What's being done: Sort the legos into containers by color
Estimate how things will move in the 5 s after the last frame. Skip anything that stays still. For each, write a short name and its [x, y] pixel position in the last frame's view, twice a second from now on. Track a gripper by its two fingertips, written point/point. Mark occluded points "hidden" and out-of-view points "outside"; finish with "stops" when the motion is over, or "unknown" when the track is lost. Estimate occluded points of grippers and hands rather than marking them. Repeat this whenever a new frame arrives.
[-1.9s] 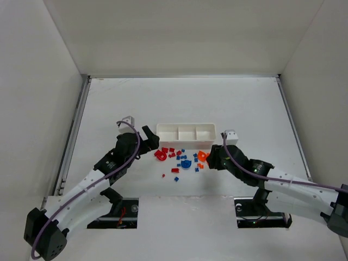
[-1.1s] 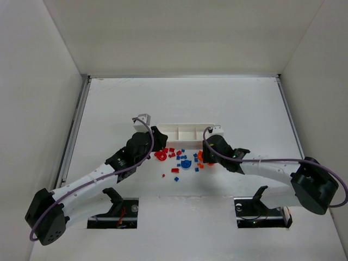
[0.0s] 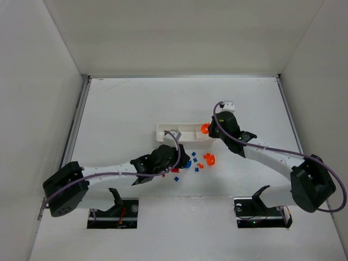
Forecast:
large round orange lego: [210, 160] [210, 160] [210, 160] [210, 155] [209, 139] hidden hidden [208, 135] stops
red arch lego: hidden [162, 156] [162, 156] [162, 156] [162, 156] [162, 156] [162, 156] [162, 153] [160, 152] [161, 140] [163, 133]
robot's left gripper: [184, 155]/[189, 157] [199, 158]/[204, 160] [198, 156]/[203, 158] [175, 147]/[182, 148] [149, 151]/[156, 149] [152, 156]/[162, 154] [156, 157]/[163, 155] [159, 154]/[162, 152] [159, 155]/[161, 154] [161, 146]/[163, 145] [161, 132]/[163, 131]
robot's right gripper: [209, 127]/[209, 127] [206, 127]/[213, 127] [210, 154]/[217, 155] [213, 158]/[213, 158] [210, 130]/[210, 130] [203, 128]/[212, 130] [200, 138]/[209, 138] [200, 141]/[210, 142] [200, 143]/[210, 143] [199, 145]/[207, 145] [204, 151]/[211, 152]

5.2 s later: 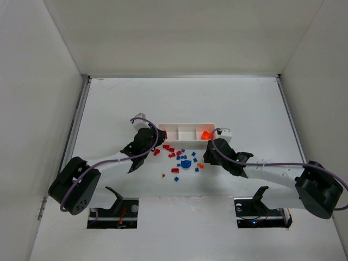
white three-compartment tray: [186, 133] [186, 133] [186, 133] [186, 133] [186, 133] [186, 133] [188, 133] [197, 134] [198, 135] [198, 135] [192, 132]
large round orange lego: [206, 135] [206, 135] [206, 135] [206, 135] [206, 135] [206, 135] [206, 135] hidden [214, 150] [214, 150] [209, 140]
large round orange lego: [208, 135] [208, 135] [208, 135] [208, 135] [208, 135] [208, 135] [208, 135] hidden [215, 151] [215, 151] [211, 141]
red arch lego: [164, 134] [172, 133] [172, 133] [172, 133] [172, 133] [172, 133] [175, 132] [189, 125] [190, 125] [190, 125] hidden
robot's left gripper: [162, 133]/[165, 132] [158, 131]/[164, 129] [146, 152]/[156, 149] [148, 155]/[159, 154] [151, 153]/[160, 151] [152, 152]/[160, 151] [155, 151]/[159, 151] [157, 143]/[161, 142] [174, 128]/[178, 128] [186, 121]/[189, 120] [179, 121]/[187, 121]
robot's right gripper: [204, 155]/[211, 156] [202, 157]/[210, 158] [201, 157]/[206, 157] [204, 157]/[206, 157] [210, 135]/[212, 135] [202, 128]/[209, 129] [206, 139]/[214, 140] [206, 146]/[213, 147] [217, 139]/[219, 139] [219, 148]/[226, 151] [217, 145]/[221, 147]

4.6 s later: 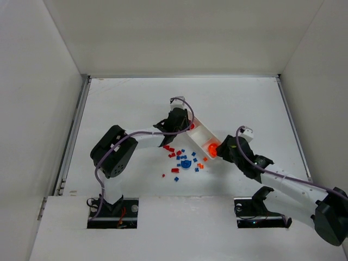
white three-compartment tray: [198, 135] [190, 131] [185, 128] stops
large round orange lego: [214, 150] [208, 137] [204, 130] stops
large round orange lego: [215, 151] [210, 138] [207, 131] stops
red arch lego: [190, 125] hidden hidden [169, 125] stops
robot's left gripper: [184, 122]/[189, 122] [175, 124]/[183, 123] [168, 122]/[177, 121] [161, 144]/[167, 144] [157, 150]/[165, 150] [157, 150]/[166, 149] [159, 149]/[168, 148] [162, 145]/[171, 144] [162, 144]/[172, 144] [166, 144]/[169, 143] [162, 143]/[172, 143]
robot's right gripper: [217, 148]/[224, 151] [214, 138]/[220, 140] [208, 117]/[218, 120] [204, 157]/[208, 157] [203, 161]/[209, 160] [204, 159]/[207, 158] [205, 151]/[207, 150] [203, 123]/[206, 123] [198, 125]/[206, 126] [202, 132]/[210, 132] [201, 141]/[210, 141]

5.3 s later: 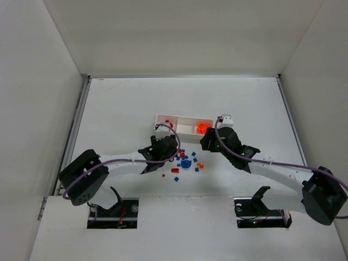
small blue lego: [194, 154] [194, 154] [194, 154] [194, 154] [194, 154] [194, 154] hidden hidden hidden hidden [185, 132]
robot's left gripper: [163, 147]/[174, 147] [166, 148]/[173, 149] [165, 148]/[172, 149] [164, 148]/[170, 149] [162, 123]/[168, 122] [162, 123]/[169, 122] [160, 130]/[169, 129] [155, 161]/[167, 162] [158, 171]/[168, 172] [157, 174]/[166, 175] [161, 174]/[167, 174]
robot's right gripper: [201, 141]/[210, 141] [200, 142]/[209, 142] [200, 141]/[209, 142] [200, 141]/[209, 141] [200, 144]/[204, 144] [194, 154]/[200, 153] [192, 157]/[199, 156] [193, 153]/[196, 153] [192, 146]/[194, 146] [186, 127]/[190, 126] [188, 131]/[195, 130]

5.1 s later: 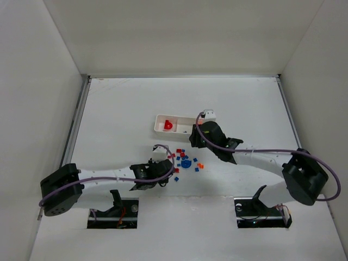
robot's left gripper: [161, 174]/[167, 174] [162, 172]/[164, 172] [161, 139]/[163, 138] [162, 122]/[164, 122] [162, 122]/[168, 120] [162, 140]/[168, 140] [161, 152]/[168, 152] [164, 156]/[172, 157] [164, 158]/[172, 159] stops
robot's right gripper: [190, 138]/[196, 137] [195, 160]/[199, 159] [192, 163]/[199, 161] [189, 165]/[197, 164] [186, 165]/[193, 165] [188, 163]/[189, 163] [189, 161]/[189, 161] [190, 162]/[193, 162] [187, 161]/[191, 160] [187, 162]/[189, 162] [186, 161]/[186, 161]

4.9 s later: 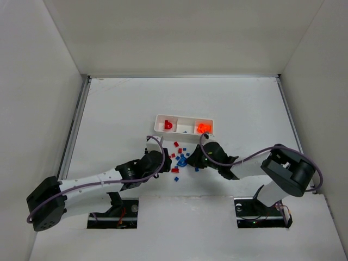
blue arch lego: [182, 162] [182, 156] [189, 128] stops
long red lego brick: [175, 170] [175, 170] [175, 170] hidden hidden hidden hidden hidden hidden hidden [173, 124]
robot's left gripper: [163, 159]/[171, 160] [159, 158]/[168, 159] [163, 162]/[173, 165] [167, 169]/[178, 174] [171, 168]/[181, 172] [173, 168]/[180, 171] [170, 147]/[177, 149] [164, 121]/[171, 120] [163, 123]/[170, 122] [163, 121]/[173, 120] [164, 137]/[174, 137]
robot's right gripper: [186, 160]/[186, 161] [187, 155]/[187, 155] [193, 128]/[193, 128] [189, 124]/[193, 125] [192, 131]/[198, 132] [197, 136]/[204, 137] [202, 147]/[205, 147] [200, 163]/[206, 163] [200, 167]/[206, 167] [200, 166]/[204, 165] [200, 160]/[202, 160]

